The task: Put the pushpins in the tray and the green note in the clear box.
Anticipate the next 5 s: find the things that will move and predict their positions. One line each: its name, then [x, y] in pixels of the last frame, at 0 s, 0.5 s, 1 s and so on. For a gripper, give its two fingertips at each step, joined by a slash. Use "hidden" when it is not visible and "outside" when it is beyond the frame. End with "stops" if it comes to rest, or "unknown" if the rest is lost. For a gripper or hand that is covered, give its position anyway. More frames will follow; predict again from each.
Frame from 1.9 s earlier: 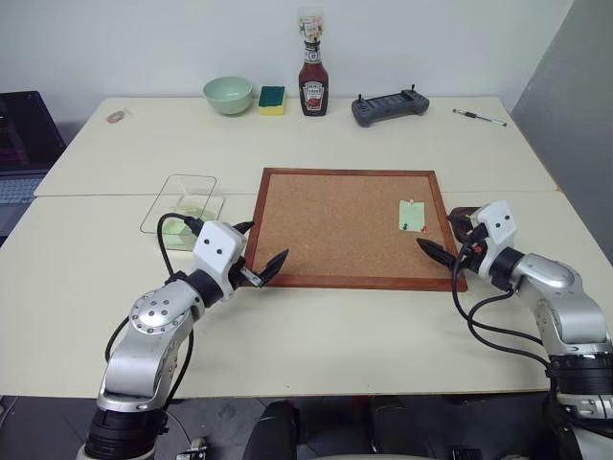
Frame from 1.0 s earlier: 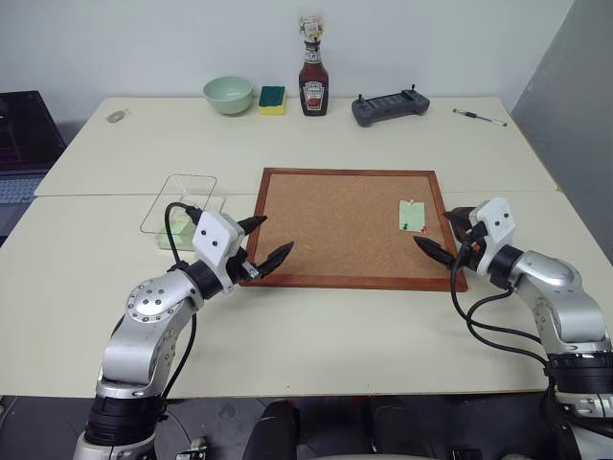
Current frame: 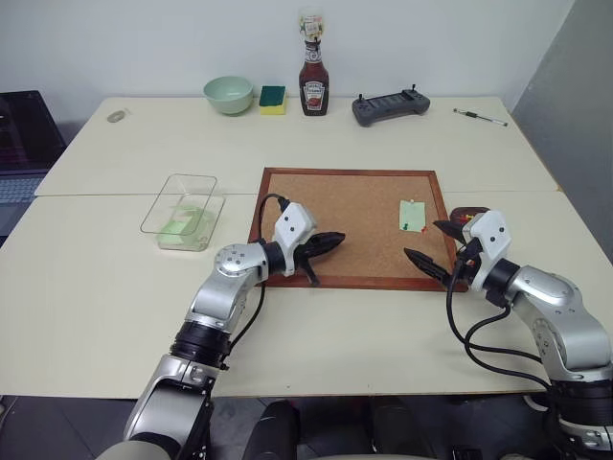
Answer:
yellow pushpin: [412, 201] [412, 201] [412, 201] [411, 201] [411, 199] [417, 189] [470, 211] [484, 220] hidden hidden hidden
left gripper: [345, 234]/[345, 237] [350, 243]/[350, 245] [353, 247]/[353, 250] stops
right gripper: [403, 248]/[433, 222] [396, 216]/[425, 199] [399, 198]/[420, 189] [407, 204]/[415, 199] [408, 199]/[413, 197] [414, 190]/[418, 187] [468, 212]/[472, 209] [479, 221]/[488, 215] [450, 226]/[467, 216] [414, 230]/[441, 217] [418, 227]/[436, 217]

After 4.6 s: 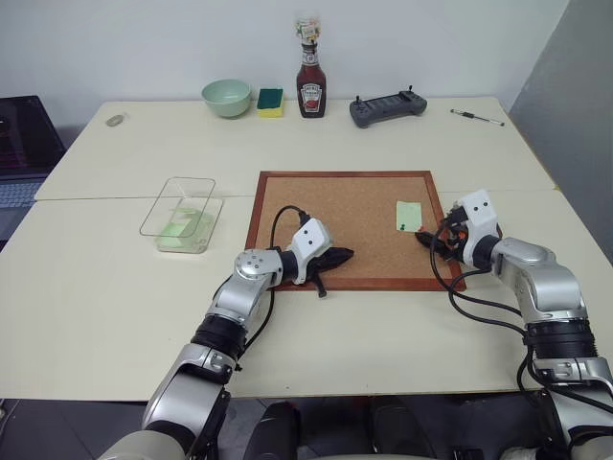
green paper note: [410, 216] [410, 216] [411, 217] [411, 218] [411, 218] [411, 218] [411, 218] [411, 217] [411, 212] [410, 202] [410, 192]
red pushpin: [420, 229] [423, 224] [426, 218] hidden hidden hidden hidden [492, 221] [492, 221] hidden hidden
green pushpin: [402, 226] [403, 227] [404, 228] [404, 228] [404, 228] [404, 228] [404, 228] [404, 228] [404, 224] [404, 214] [404, 204]
right gripper: [415, 233]/[441, 219] [418, 226]/[435, 217] [422, 219]/[430, 214] [458, 207]/[461, 204] [476, 225]/[484, 219] [470, 226]/[488, 215] [418, 229]/[441, 211] [397, 236]/[413, 224] [397, 228]/[404, 222] [399, 217]/[404, 212] [400, 206]/[403, 202]

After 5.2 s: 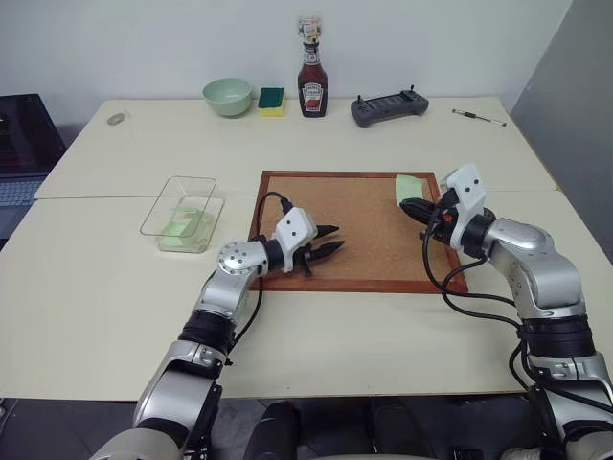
green paper note: [409, 191] [398, 200] [380, 209] [364, 215] [356, 217] [353, 220] [352, 221] [353, 222] [348, 230] [345, 236] [347, 235]
green pushpin: [403, 202] [394, 212] [378, 219] [363, 221] [355, 221] [352, 220] [350, 219] [351, 208] [392, 192] [443, 191] [469, 216]
left gripper: [339, 228]/[345, 241] [336, 210]/[347, 244] [342, 198]/[353, 242] [354, 196]/[362, 242] [362, 202]/[366, 240] [361, 211]/[363, 230] [360, 222]/[360, 229] [360, 230]/[362, 235] [355, 240]/[356, 243] [351, 247]/[352, 250] [353, 246]/[354, 249]
right gripper: [399, 204]/[402, 200] [390, 214]/[393, 210] [374, 221]/[376, 217] [359, 223]/[361, 220] [351, 222]/[353, 219] [347, 221]/[350, 218] [345, 219]/[348, 217] [347, 209]/[349, 206] [388, 193]/[390, 190] [440, 192]/[442, 189] [466, 216]/[470, 213]

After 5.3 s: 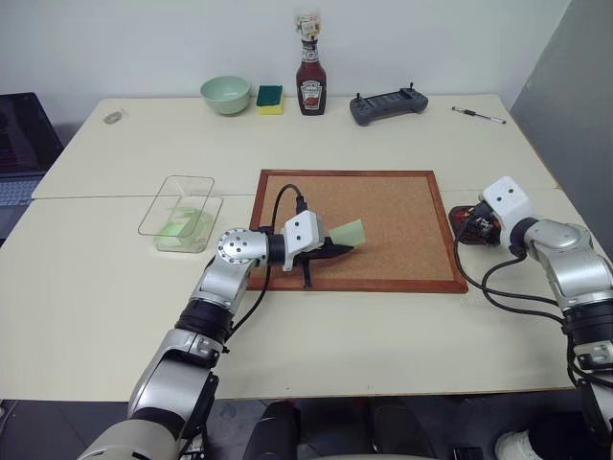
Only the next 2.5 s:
green paper note: [348, 235] [313, 188] [175, 185] [156, 189] [160, 192] [166, 211]
left gripper: [353, 245]/[354, 248] [319, 197]/[321, 201] [184, 196]/[187, 200] [168, 203]/[172, 204] [171, 202]/[178, 204] [161, 207]/[182, 213]
right gripper: [466, 224]/[481, 214] [400, 217]/[419, 183] [304, 231]/[312, 191] [295, 239]/[304, 199] stops

